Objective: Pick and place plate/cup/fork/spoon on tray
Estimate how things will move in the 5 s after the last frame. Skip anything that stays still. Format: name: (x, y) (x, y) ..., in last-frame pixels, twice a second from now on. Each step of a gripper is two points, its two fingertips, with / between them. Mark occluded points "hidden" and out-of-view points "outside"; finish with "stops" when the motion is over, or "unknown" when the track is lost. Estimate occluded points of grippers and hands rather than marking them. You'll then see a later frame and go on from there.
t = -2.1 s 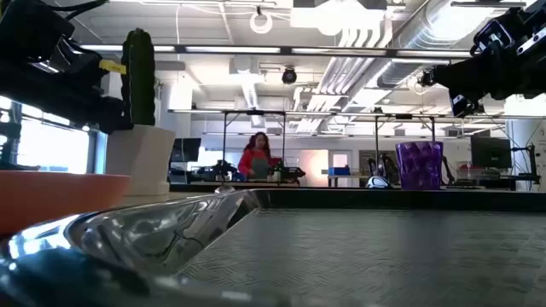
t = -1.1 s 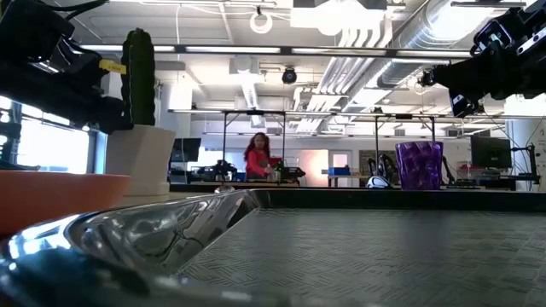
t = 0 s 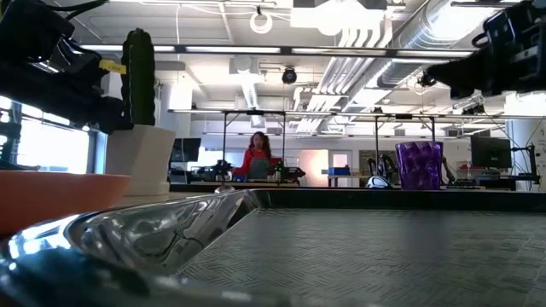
robot's left gripper: (132, 123)/(132, 123) (134, 120)/(134, 120) (137, 95)/(137, 95) (133, 105)/(133, 105) (153, 108)/(153, 107) (165, 89)/(166, 89) (177, 55)/(177, 54) (191, 69)/(192, 65) (198, 81)/(199, 78) (222, 96)/(225, 92) (241, 112)/(244, 110)
robot's right gripper: (430, 68)/(429, 68) (438, 70)/(438, 70) (418, 59)/(418, 59) (406, 59)/(409, 60) (382, 68)/(392, 67) (357, 65)/(365, 69) (304, 97)/(312, 99) (286, 93)/(293, 95) (323, 110)/(330, 110) (311, 85)/(317, 88) (303, 106)/(307, 109)

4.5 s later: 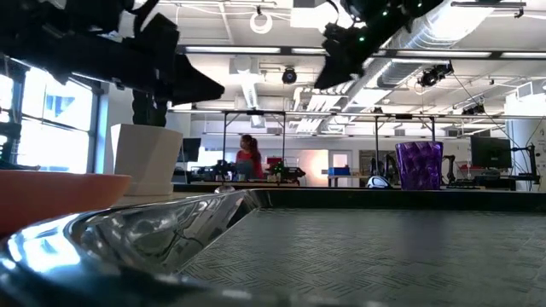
purple plastic cup: (420, 168) (420, 168) (420, 168) (420, 168) (420, 168) (420, 168) (419, 168) (414, 163) (416, 134) (427, 115) (438, 118)
robot's left gripper: (222, 96)/(225, 92) (241, 112)/(244, 110) (249, 117)/(253, 116) (262, 126)/(264, 126) (262, 124)/(266, 125) (276, 102)/(282, 100) (285, 95)/(290, 94) (284, 91)/(288, 92) (286, 82)/(291, 84) (289, 84)/(294, 85) (264, 105)/(268, 110)
robot's right gripper: (311, 85)/(317, 88) (303, 106)/(307, 109) (331, 112)/(338, 113) (377, 126)/(384, 123) (386, 122)/(395, 122) (417, 134)/(428, 135) (409, 149)/(419, 149) (417, 156)/(417, 156) (423, 109)/(423, 109) (414, 111)/(415, 111) (409, 136)/(409, 136)

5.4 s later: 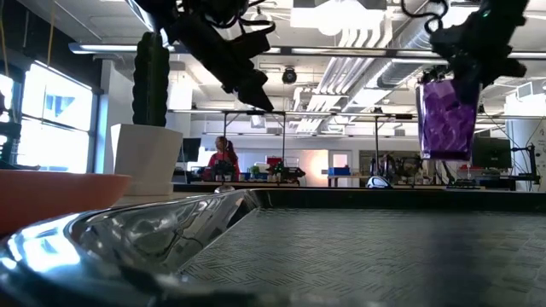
purple plastic cup: (447, 120) (509, 126) (536, 127) (539, 125) (542, 123) (543, 122) (543, 122) (543, 122) (543, 122) hidden hidden
orange plate: (51, 200) (51, 200) (51, 200) (51, 200) (51, 200) (51, 200) (51, 200) (51, 200) (69, 198) (188, 182) (332, 163)
robot's left gripper: (266, 104)/(270, 108) (247, 91)/(252, 96) (236, 95)/(241, 100) (221, 83)/(226, 89) (187, 80)/(186, 83) (140, 91)/(133, 88) (160, 78)/(160, 80) (156, 88)/(155, 91) (167, 98)/(166, 102) (168, 97)/(167, 102) (178, 93)/(177, 96)
robot's right gripper: (454, 110)/(454, 110) (526, 128)/(526, 128) outside outside (483, 38)/(496, 52) (272, 25)/(282, 47) (163, 109)/(178, 126) (90, 160)/(112, 176) (110, 195)/(112, 197) (161, 138)/(161, 138) (361, 52)/(361, 52)

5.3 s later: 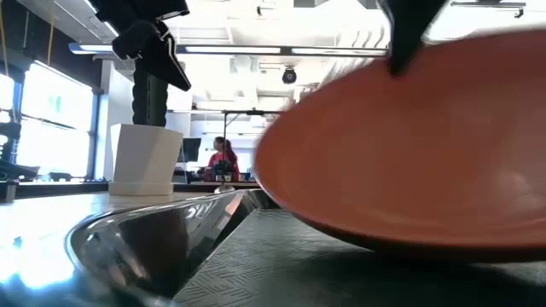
orange plate: (418, 152) (420, 200) (419, 204) stops
fork with orange handle: hidden hidden hidden hidden hidden hidden hidden hidden hidden (391, 135) (449, 132)
robot's left gripper: (190, 86)/(189, 89) (201, 80)/(201, 82) (230, 51)/(234, 51) (231, 75)/(235, 75) (223, 88)/(229, 88) (222, 87)/(228, 87) (221, 85)/(227, 86) (220, 88)/(226, 89) stops
robot's right gripper: (396, 81)/(396, 81) (417, 167)/(417, 166) (379, 78)/(386, 76) (343, 67)/(359, 68) (301, 155)/(316, 161) (297, 176)/(313, 182) (295, 205)/(312, 206) (319, 207)/(322, 207) (338, 169)/(342, 169) (375, 138)/(380, 138) (440, 120)/(446, 121)

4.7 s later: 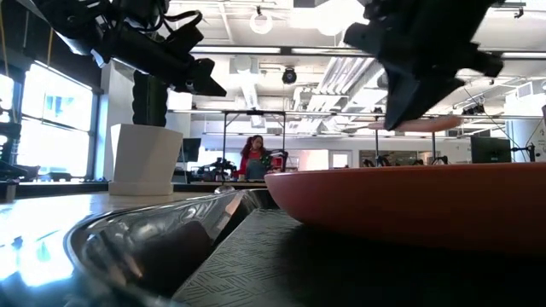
fork with orange handle: (404, 125) (479, 136) hidden hidden hidden hidden hidden hidden hidden hidden hidden
robot's left gripper: (219, 92)/(225, 93) (219, 92)/(225, 93) (219, 92)/(225, 94) (219, 94)/(225, 95) (218, 95)/(224, 97) (210, 76)/(217, 76) (213, 56)/(216, 54) (188, 43)/(192, 42) (189, 55)/(192, 54) (192, 62)/(195, 61) (192, 61)/(196, 60)
robot's right gripper: (391, 133)/(396, 134) (534, 121)/(541, 123) outside outside outside outside (436, 88)/(458, 99) (233, 135)/(247, 141) (217, 182)/(228, 185) (218, 187)/(229, 189) (227, 203)/(236, 204)

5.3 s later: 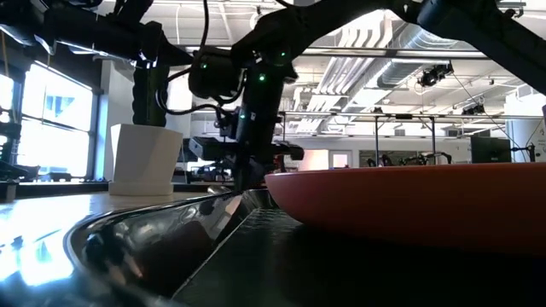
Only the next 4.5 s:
spoon with orange handle: (229, 190) (340, 131) (450, 72) hidden hidden hidden hidden hidden hidden hidden
robot's left gripper: (191, 61)/(195, 61) (189, 68)/(193, 68) (193, 58)/(197, 55) (193, 58)/(197, 56) (193, 58)/(197, 56) (193, 60)/(197, 58) (200, 35)/(201, 31) (199, 6)/outside (212, 28)/(213, 23) (197, 32)/(198, 27)
robot's right gripper: (241, 204)/(244, 204) (310, 130)/(313, 130) (467, 15)/(471, 18) outside outside outside (506, 39)/(519, 48) outside (277, 71)/(280, 74) (347, 63)/(348, 64)

